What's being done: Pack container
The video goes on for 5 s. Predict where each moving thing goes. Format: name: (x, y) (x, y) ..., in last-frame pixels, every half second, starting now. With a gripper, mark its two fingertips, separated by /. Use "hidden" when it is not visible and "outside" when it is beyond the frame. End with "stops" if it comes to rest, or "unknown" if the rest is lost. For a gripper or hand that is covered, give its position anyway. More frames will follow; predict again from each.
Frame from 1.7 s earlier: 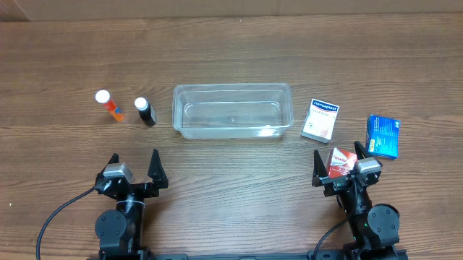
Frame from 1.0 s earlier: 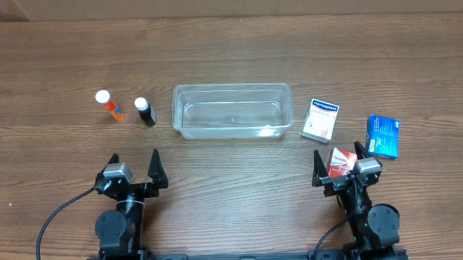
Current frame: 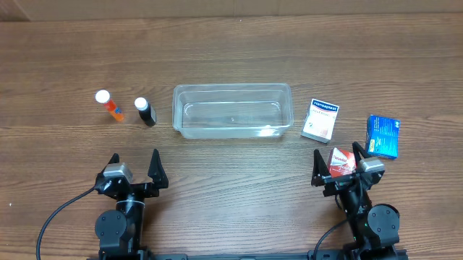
dark bottle with white cap: (145, 112) (145, 112) (145, 112) (145, 112) (145, 112) (145, 112) (147, 113) (149, 110) (155, 100) (190, 106) (190, 106)
robot's left gripper: (119, 155)/(155, 151) (111, 153)/(151, 148) (104, 134)/(147, 124) (113, 109)/(151, 99) (128, 107)/(163, 99) (135, 107)/(161, 102) (142, 108)/(153, 106) (143, 115)/(151, 113) (153, 87)/(163, 86) (192, 94)/(200, 94) (186, 98)/(194, 98)
robot's right gripper: (316, 153)/(352, 145) (319, 148)/(357, 145) (312, 136)/(351, 139) (329, 132)/(367, 139) stops

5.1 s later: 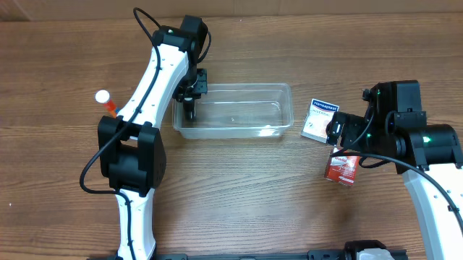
orange tube with white cap: (110, 105) (110, 105) (110, 105) (110, 105) (110, 105) (112, 108) hidden hidden (181, 119) stops
robot's left gripper: (185, 98)/(192, 97) (177, 101)/(198, 100) (115, 92)/(152, 84) (74, 101)/(108, 84) (101, 110)/(119, 101) (108, 110)/(115, 107) (148, 102)/(158, 100) (170, 114)/(178, 113) (178, 123)/(186, 122) (171, 120)/(190, 119) (129, 122)/(172, 118)

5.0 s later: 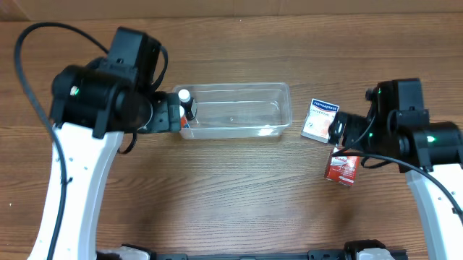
white Hansaplast box: (320, 121) (320, 121) (321, 121) (321, 121) (324, 121) (306, 107) (270, 95) (269, 107) (268, 113) (267, 115) (265, 116)
robot's left gripper: (129, 122)/(172, 118) (111, 154)/(159, 145) (109, 151)/(157, 141) stops
robot's right gripper: (330, 132)/(370, 141) (319, 98)/(356, 105) (312, 109)/(346, 116) (307, 125)/(340, 131) (312, 127)/(334, 131) (308, 89)/(336, 92) (261, 106)/(286, 102) (258, 111)/(287, 106) (276, 112)/(282, 111) (273, 126)/(279, 125) (277, 125)/(285, 123)

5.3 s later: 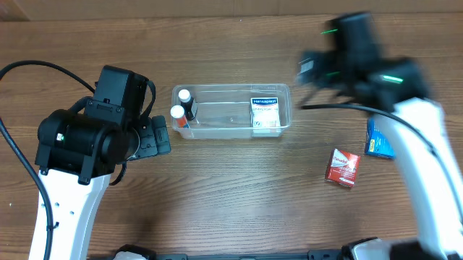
blue box: (383, 136) (383, 136) (383, 137) (384, 137) (353, 123) (267, 81) (236, 104) (236, 113) stops
robot's left gripper: (111, 148)/(158, 138) (111, 148)/(158, 138) (111, 148)/(158, 137) (111, 148)/(158, 137) (111, 147)/(158, 136) (111, 147)/(158, 136) (111, 148)/(158, 137) (111, 148)/(158, 137) (97, 145)/(143, 129) (65, 157)/(105, 130) (72, 160)/(110, 134)
robot's right gripper: (317, 64)/(361, 70) (385, 107)/(422, 120) (369, 129)/(403, 135) (370, 138)/(398, 143) (361, 120)/(384, 125) (259, 84)/(284, 79) (227, 110)/(249, 107) (224, 110)/(251, 107) (242, 103)/(279, 99) (346, 124)/(386, 142) (337, 156)/(370, 174)

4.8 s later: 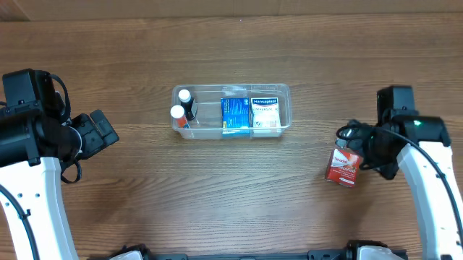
red Panadol box: (342, 168) (342, 168) (342, 168) (342, 138) (298, 101) (270, 102) (272, 107) stops
robot's left gripper: (72, 161)/(111, 135) (72, 160)/(110, 134) (71, 159)/(110, 133) (71, 159)/(110, 133) (72, 159)/(110, 133) (72, 159)/(110, 133) (73, 157)/(113, 133) (102, 124)/(145, 120) (95, 141)/(142, 140) (103, 182)/(150, 182) (105, 186)/(151, 186)
robot's right gripper: (341, 146)/(375, 166) (332, 162)/(366, 173) (328, 170)/(355, 178) (331, 166)/(354, 174) (273, 83)/(300, 79) (259, 105)/(282, 103) (258, 103)/(291, 99) (302, 80)/(343, 78) (337, 116)/(384, 114) (331, 174)/(371, 177) (332, 172)/(372, 174)

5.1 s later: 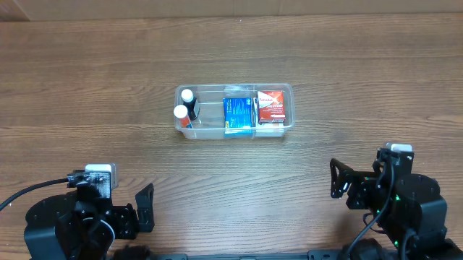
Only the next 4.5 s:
robot's left gripper: (105, 186)/(151, 186) (105, 186)/(152, 186) (105, 186)/(152, 186) (105, 186)/(152, 186) (105, 183)/(152, 184) (125, 145)/(167, 154) (131, 152)/(169, 155) stops
robot's right gripper: (332, 165)/(373, 165) (326, 154)/(365, 148) (316, 152)/(353, 145) stops

